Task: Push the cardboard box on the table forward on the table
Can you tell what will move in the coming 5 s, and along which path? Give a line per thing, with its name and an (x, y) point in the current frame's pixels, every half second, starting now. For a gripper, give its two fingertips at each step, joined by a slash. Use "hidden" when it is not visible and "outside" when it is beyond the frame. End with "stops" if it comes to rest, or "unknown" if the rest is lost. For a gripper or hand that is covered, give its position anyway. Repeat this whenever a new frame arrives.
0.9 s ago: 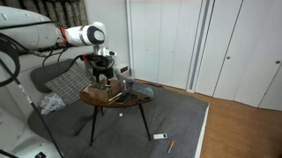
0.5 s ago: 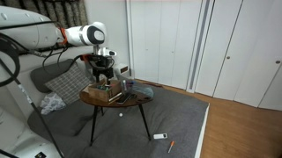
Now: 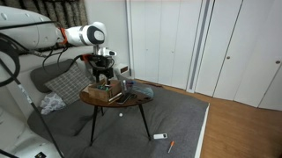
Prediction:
gripper: (109, 84)/(99, 83) (107, 85)/(97, 83) (101, 91)/(91, 89) (97, 96)/(89, 94) (97, 97)/(89, 95) (96, 100)/(87, 98) (96, 102)/(88, 100) (99, 99)/(91, 97) (101, 97)/(93, 96) (101, 96)/(94, 94) (103, 94)/(96, 92)

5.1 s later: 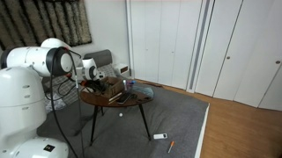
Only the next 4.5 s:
gripper: (103, 94)/(96, 92) (104, 93)/(96, 91) (105, 92)/(98, 90) (106, 92)/(99, 90) (107, 91)/(100, 90) (104, 93)/(96, 92) (98, 89)/(90, 87) (91, 83)/(83, 81) (89, 81)/(80, 79) (90, 81)/(80, 79)

